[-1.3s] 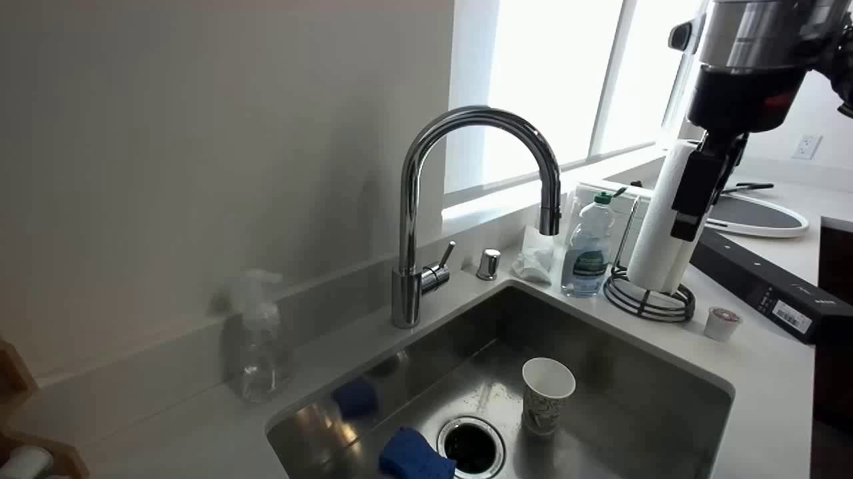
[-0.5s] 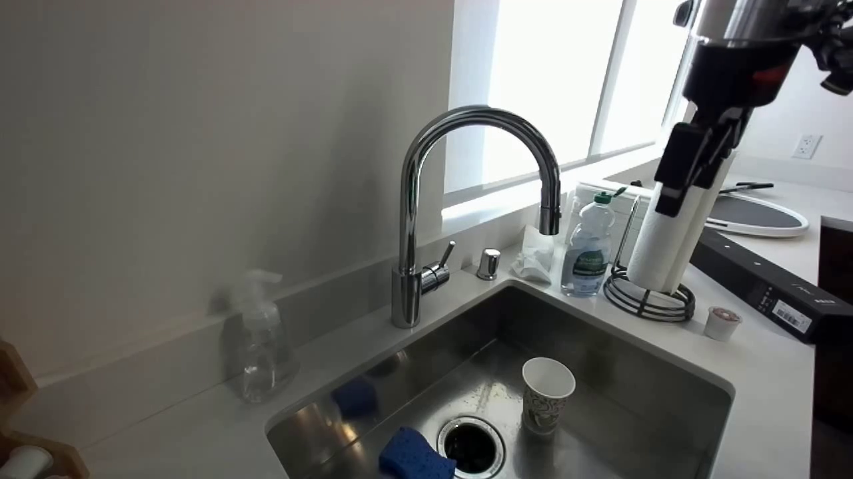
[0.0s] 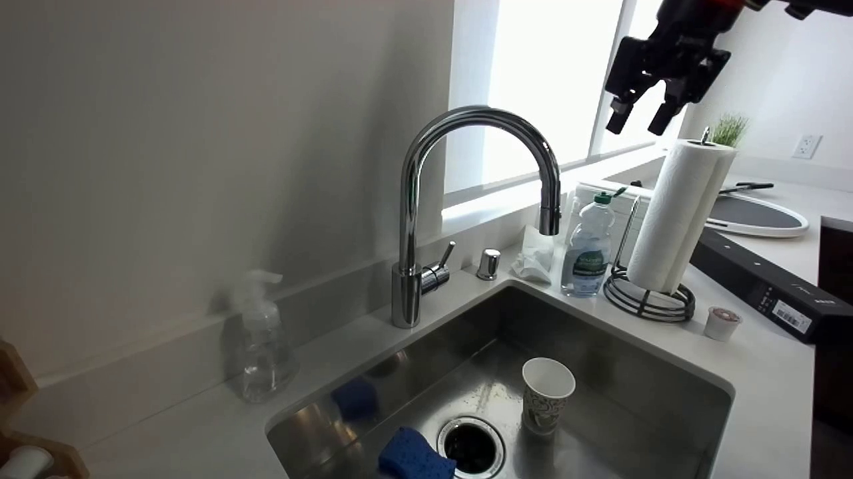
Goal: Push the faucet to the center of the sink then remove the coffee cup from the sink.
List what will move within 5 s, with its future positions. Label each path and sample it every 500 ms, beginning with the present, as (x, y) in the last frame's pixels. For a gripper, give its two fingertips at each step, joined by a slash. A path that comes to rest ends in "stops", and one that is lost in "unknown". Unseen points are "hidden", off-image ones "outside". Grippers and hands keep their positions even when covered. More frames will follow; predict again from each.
chrome gooseneck faucet: (467, 206) (467, 206) (467, 206) (466, 206) (466, 207) (460, 209) (452, 211) stops
gripper: (654, 133)/(615, 134) (566, 120)/(557, 116) (562, 119)/(561, 119) (536, 146)/(536, 145) (530, 153)/(530, 153) (497, 151)/(497, 150) (476, 166)/(475, 165) (580, 218)/(578, 218) (652, 240)/(620, 238) (654, 260)/(607, 254) (634, 282)/(590, 275)

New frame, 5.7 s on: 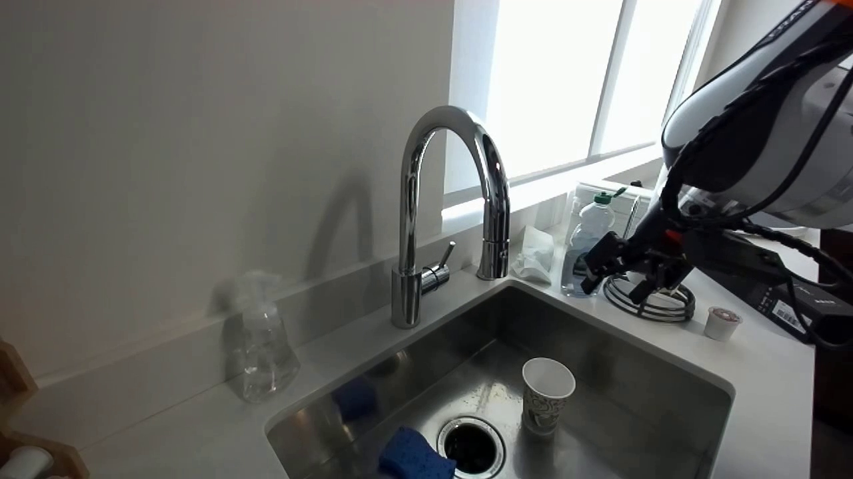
patterned paper coffee cup: (545, 395) (545, 395) (545, 395) (545, 395) (545, 395) (544, 390) (536, 385) (552, 373) (589, 351) (616, 323) (621, 311)
gripper: (629, 301)/(585, 292) (621, 331)/(578, 323) (608, 369)/(566, 364) (597, 387)/(558, 384) (582, 385)/(557, 384) (564, 379)/(560, 379) (555, 372)/(554, 372) (559, 363)/(558, 363) (625, 349)/(623, 349) (645, 308)/(643, 308) (652, 309)/(650, 308)

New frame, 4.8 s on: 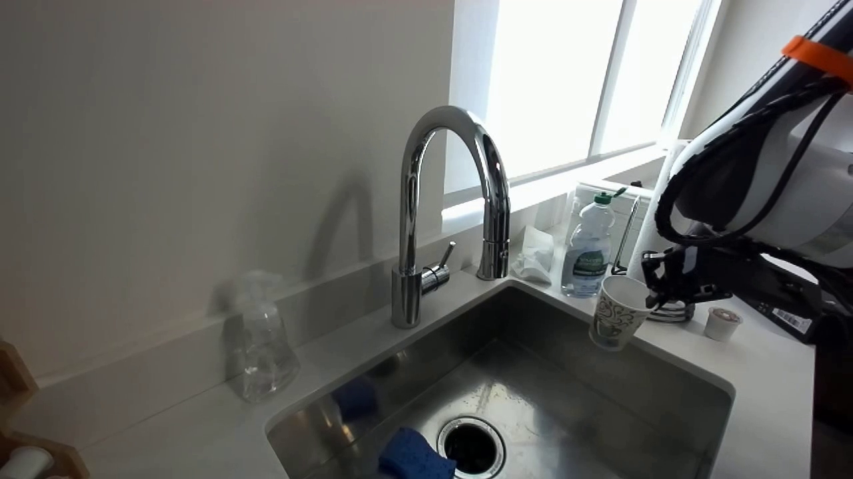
patterned paper coffee cup: (621, 311) (621, 311) (622, 313) (627, 323) (615, 335) (595, 342) (584, 336) (582, 319) (612, 287) (640, 264) (665, 261)
gripper: (650, 307)/(648, 307) (654, 310)/(652, 309) (649, 306)/(647, 305) (657, 319)/(655, 318) (643, 329)/(641, 328) (622, 340)/(620, 339) (610, 327)/(608, 327) (601, 310)/(599, 310) (620, 273)/(618, 273) (692, 241)/(689, 240) (702, 242)/(699, 241)

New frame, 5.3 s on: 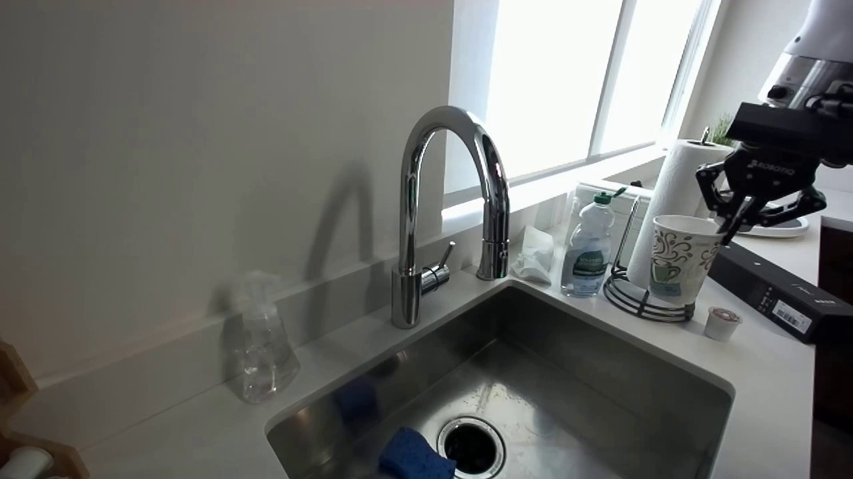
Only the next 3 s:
patterned paper coffee cup: (681, 259) (701, 276) (700, 297) (697, 304) stops
gripper: (721, 242)/(718, 241) (739, 263)/(736, 262) (731, 286)/(728, 285) (727, 299)/(725, 298) (725, 306)/(701, 292) (719, 294)/(669, 263) (679, 291)/(619, 265)

